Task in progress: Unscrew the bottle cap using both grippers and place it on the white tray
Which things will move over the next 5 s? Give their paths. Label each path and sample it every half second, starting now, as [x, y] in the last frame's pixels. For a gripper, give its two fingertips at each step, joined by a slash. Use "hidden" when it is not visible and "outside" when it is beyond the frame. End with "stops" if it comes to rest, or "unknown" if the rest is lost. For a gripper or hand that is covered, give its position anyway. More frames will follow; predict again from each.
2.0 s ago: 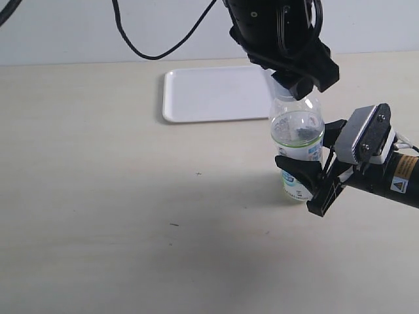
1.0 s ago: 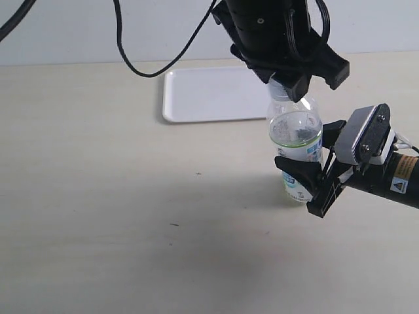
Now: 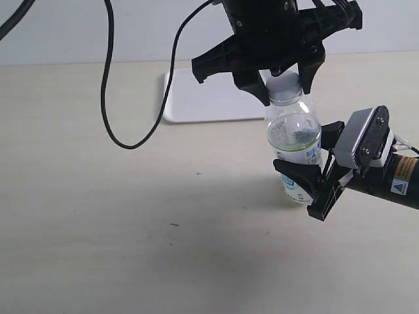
robot's left gripper: [270, 99]/[310, 85] [271, 108]/[328, 83] [252, 79]/[324, 102] [264, 55]/[310, 105] [265, 53]/[308, 106] [272, 60]/[305, 100] [271, 69]/[301, 100] [273, 78]/[295, 101] [270, 80]/[298, 98] [264, 88]/[303, 89] [264, 97]/[303, 80]

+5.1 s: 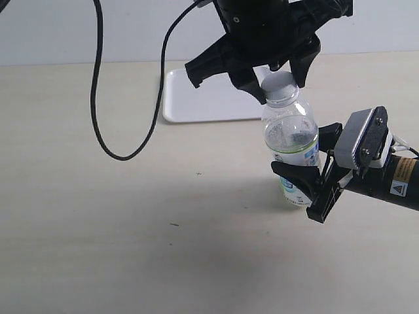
white bottle cap: [280, 86] [282, 86] [285, 84] [286, 82] [285, 83] [284, 85] [285, 85] [286, 86] [287, 85] [289, 85] [298, 80]
robot's left gripper: [265, 98]/[303, 79] [268, 101]/[302, 77] [269, 101]/[305, 78] [254, 82]/[324, 95] [260, 62]/[295, 110] [266, 53]/[287, 109] [269, 53]/[287, 110] [276, 73]/[284, 102] [275, 76]/[289, 102] [277, 85]/[309, 96] [284, 92]/[326, 82]

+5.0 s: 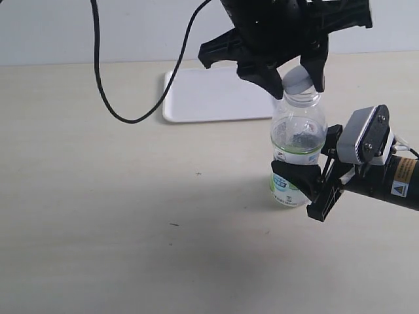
white bottle cap: [298, 80] [287, 40] [247, 57] [208, 74] [191, 85] [186, 93] [187, 101] [187, 103] [186, 107] [187, 107] hidden
clear plastic bottle with lime label: [297, 147] [298, 146] [301, 143] [304, 139] [305, 138] stops
robot's left gripper: [284, 92]/[326, 82] [268, 50]/[308, 38] [200, 41]/[230, 40] [194, 75]/[217, 79] [188, 82]/[210, 87] [186, 85]/[206, 89] [186, 100]/[206, 105] [185, 101]/[206, 107] [178, 97]/[211, 106] [174, 96]/[208, 106] [164, 90]/[199, 101]
robot's right gripper: [271, 165]/[289, 138] [271, 165]/[289, 138] [273, 161]/[293, 138] [276, 157]/[297, 135] [277, 155]/[299, 134] [277, 155]/[299, 134] [277, 155]/[299, 134] [277, 155]/[299, 135] [277, 155]/[298, 135] [275, 149]/[306, 126] [273, 151]/[305, 126]

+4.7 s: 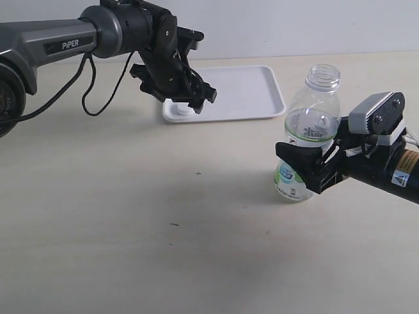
robot's left gripper: [172, 98]/[205, 109] [163, 93]/[197, 104] [172, 89]/[210, 106] [137, 110]/[148, 115] outside outside outside outside stops
robot's right gripper: [276, 148]/[308, 125] [273, 150]/[304, 123] [282, 169]/[312, 139] [310, 177]/[347, 149] [343, 189]/[344, 189] [343, 186]/[343, 185] [341, 185]/[341, 185] [341, 185]/[341, 185] [404, 118]/[404, 117] outside outside

